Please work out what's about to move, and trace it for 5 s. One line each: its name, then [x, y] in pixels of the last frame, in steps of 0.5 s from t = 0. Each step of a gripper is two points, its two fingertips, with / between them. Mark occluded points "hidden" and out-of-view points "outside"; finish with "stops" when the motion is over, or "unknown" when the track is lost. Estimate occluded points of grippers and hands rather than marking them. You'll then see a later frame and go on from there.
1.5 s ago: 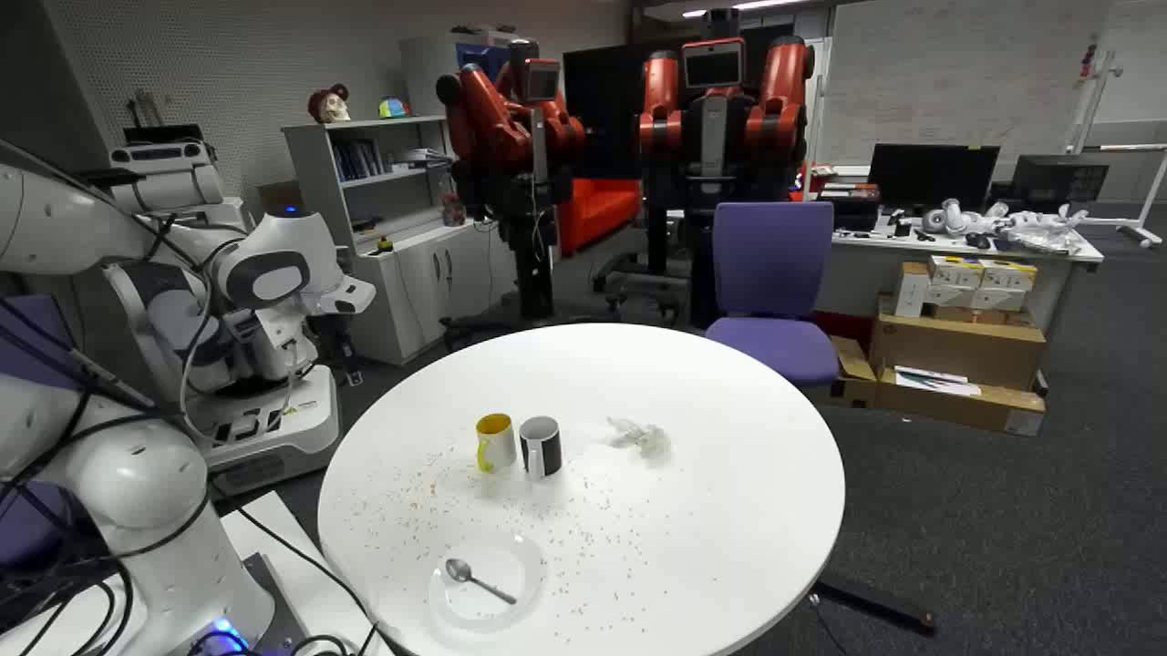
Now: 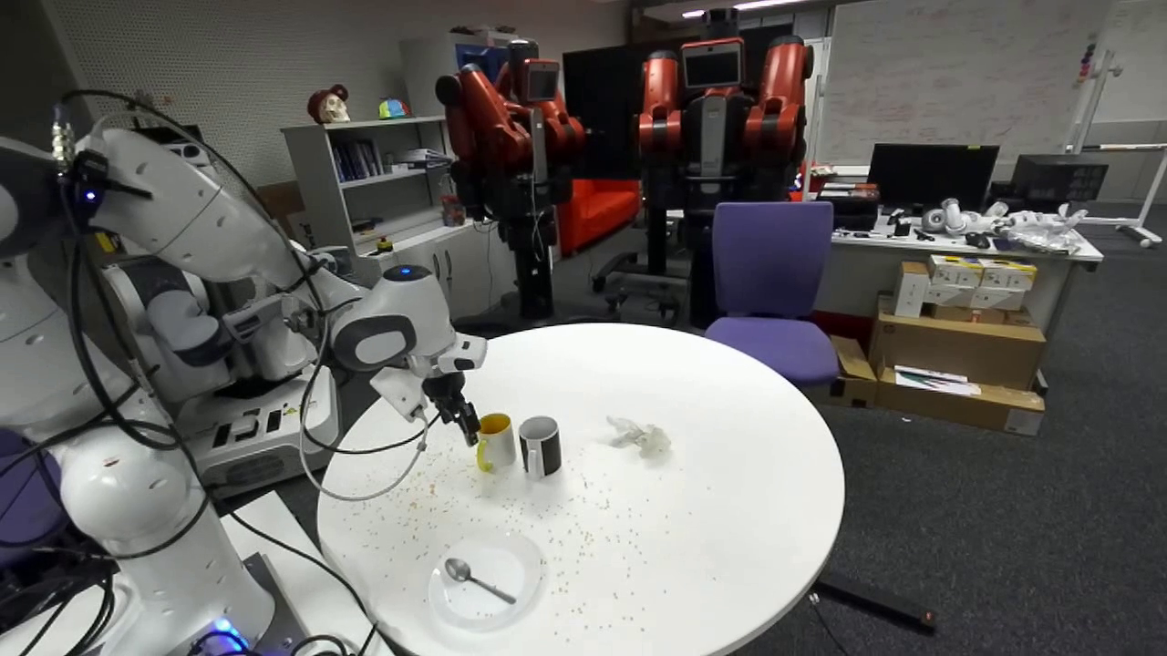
gripper: [474, 443]/[450, 422] [477, 443]/[453, 423] [499, 460]/[469, 443] [548, 448]/[510, 444] [556, 442]/[515, 445] [561, 452]/[521, 454] [567, 452]/[530, 450] [561, 455]/[526, 450] [552, 461]/[519, 454] [551, 456]/[529, 451] [549, 453]/[527, 449]

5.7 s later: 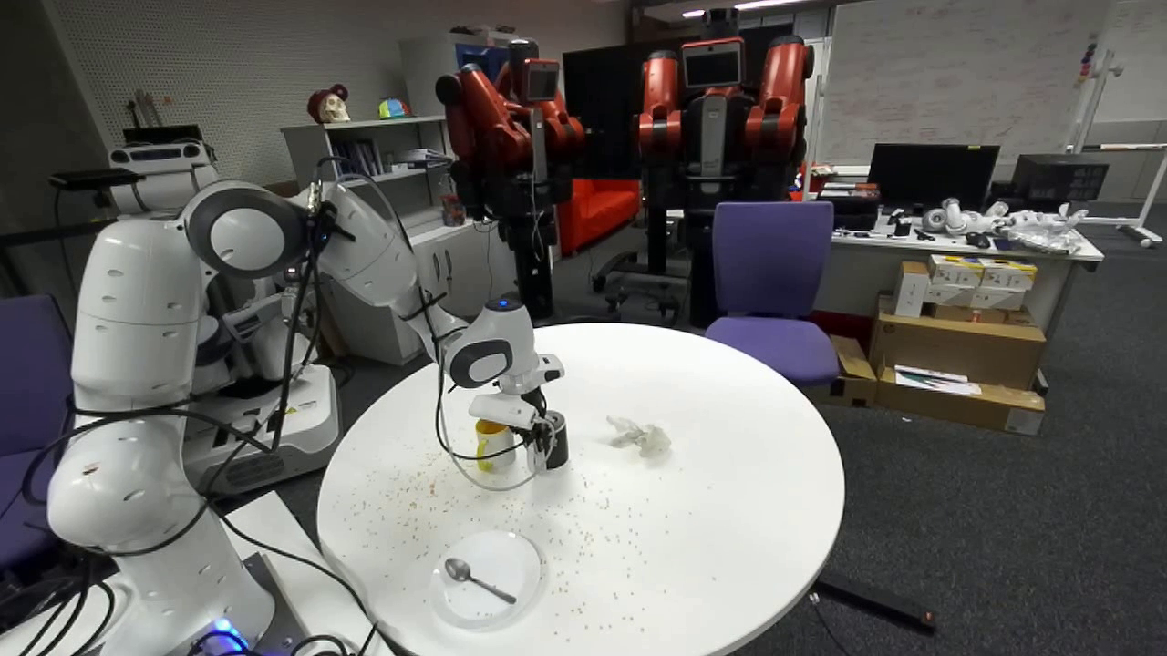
black mug with white handle: [547, 441] [550, 444] [551, 446] [545, 435] [540, 425] [541, 407] [529, 397] [526, 402] [522, 406] [512, 405] [502, 405]
gripper: [539, 451]/[532, 449] [539, 455]/[532, 452] [539, 456]/[532, 453] [534, 442]/[526, 441] [527, 427]/[519, 429] [528, 408]/[521, 412] [515, 400]/[509, 403] [514, 404]/[508, 407] [507, 410]/[501, 413] [486, 405]/[480, 409] [486, 399]/[479, 404]

